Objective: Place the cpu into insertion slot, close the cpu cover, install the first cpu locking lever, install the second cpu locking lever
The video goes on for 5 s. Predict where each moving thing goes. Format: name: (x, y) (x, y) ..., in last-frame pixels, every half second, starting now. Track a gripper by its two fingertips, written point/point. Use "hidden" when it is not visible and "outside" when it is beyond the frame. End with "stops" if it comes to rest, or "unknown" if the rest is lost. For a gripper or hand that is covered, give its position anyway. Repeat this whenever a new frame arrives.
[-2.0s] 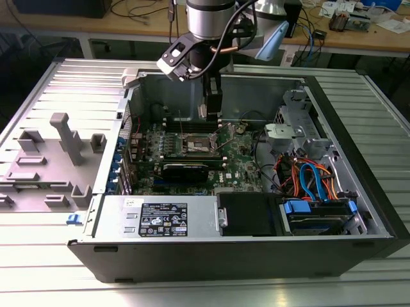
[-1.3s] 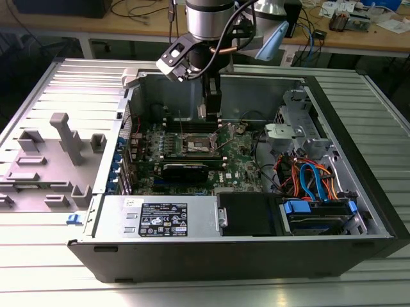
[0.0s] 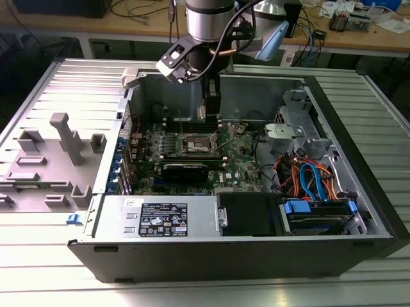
silver square CPU: (209, 114) (208, 117) (206, 120) (202, 123) (202, 127) (201, 131) (200, 134) (198, 136) (197, 138) stops
gripper: (210, 120)/(208, 106) (209, 123)/(207, 110) (207, 126)/(206, 113) (203, 130)/(202, 116) (201, 134)/(200, 121) (201, 137)/(199, 124) (200, 141)/(199, 128) (198, 144)/(197, 130) (197, 145)/(196, 132) (197, 147)/(196, 134) (197, 149)/(196, 136)

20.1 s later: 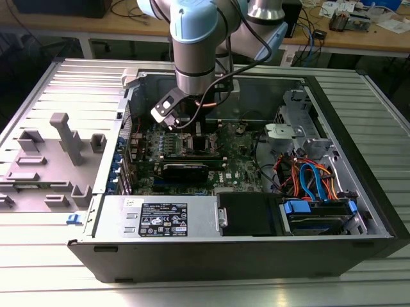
gripper: (198, 152)/(197, 138) (198, 151)/(197, 136) (199, 149)/(197, 134) (199, 147)/(197, 132) (199, 146)/(198, 131) (199, 143)/(198, 135) (198, 138)/(198, 138) stops

